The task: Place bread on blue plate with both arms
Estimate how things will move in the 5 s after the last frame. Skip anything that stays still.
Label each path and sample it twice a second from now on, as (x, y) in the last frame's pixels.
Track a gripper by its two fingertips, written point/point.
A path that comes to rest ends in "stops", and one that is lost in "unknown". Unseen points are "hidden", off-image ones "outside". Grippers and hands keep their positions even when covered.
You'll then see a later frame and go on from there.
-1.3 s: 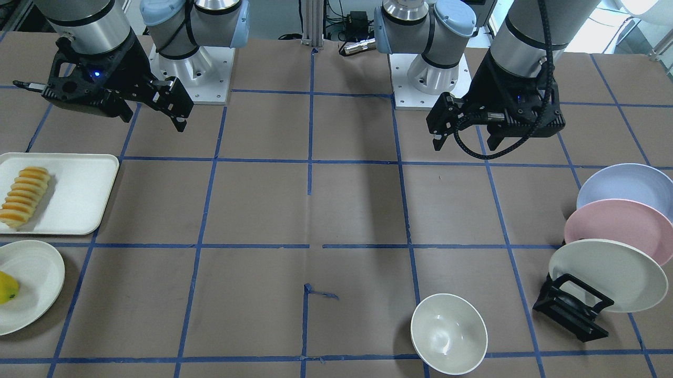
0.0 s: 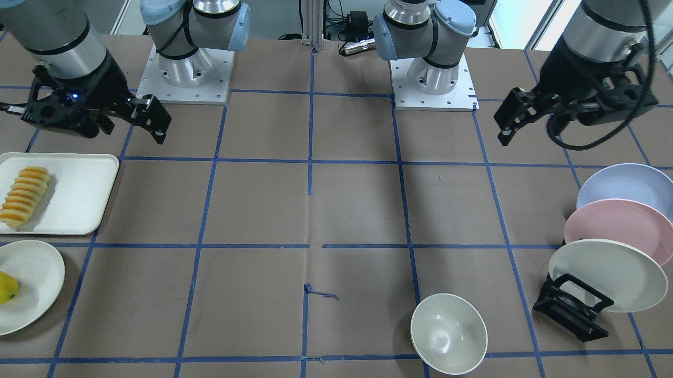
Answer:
ridged yellow bread loaf: (24, 196) (24, 196) (24, 196) (24, 196) (24, 196) (24, 196) (20, 186) (17, 176) (47, 161) (78, 147) (109, 133)
blue plate: (628, 196) (628, 196) (628, 196) (628, 196) (628, 196) (628, 196) (630, 194) (631, 190) (604, 172) (577, 154) (551, 136)
robot's left gripper: (548, 134)/(500, 142) (650, 117)/(618, 141) outside/(664, 151) outside/(655, 169) (668, 150)/(653, 169) (663, 156)/(650, 172) (658, 166)/(651, 175) (660, 169)/(660, 169) outside (669, 113)/(669, 113) (589, 112)/(589, 112)
robot's right gripper: (162, 139)/(115, 130) (92, 159)/(48, 152) (42, 179)/outside (22, 199)/outside (28, 206)/outside (38, 206)/(6, 203) (30, 200)/(24, 199) (18, 187)/(12, 186) (39, 165)/(34, 164) (81, 149)/(76, 148) (112, 144)/(106, 143)

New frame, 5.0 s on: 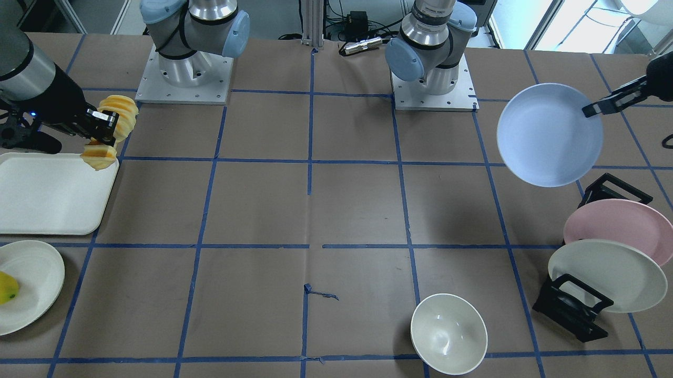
ridged yellow bread loaf: (109, 132) (128, 133) (146, 135) (170, 141) (209, 168) (249, 194) (276, 211) (297, 224) (314, 235) stops
blue plate: (550, 135) (467, 169) (383, 203) (317, 230) (314, 234) (310, 237) stops
robot's left gripper: (587, 113)/(587, 113) (486, 144)/(486, 144) (383, 196)/(383, 196) (355, 218)/(355, 218) (349, 225)/(345, 226) (381, 216)/(349, 221) (440, 172)/(394, 179) (459, 151)/(410, 152) (464, 149)/(414, 150) stops
robot's right gripper: (112, 144)/(107, 143) (143, 142)/(137, 142) (154, 143)/(148, 143) (168, 152)/(163, 152) (217, 177)/(212, 177) (248, 204)/(243, 204) (296, 219)/(292, 219) (317, 236)/(312, 236) (326, 241)/(297, 239) (307, 231)/(266, 226) (237, 195)/(192, 190)

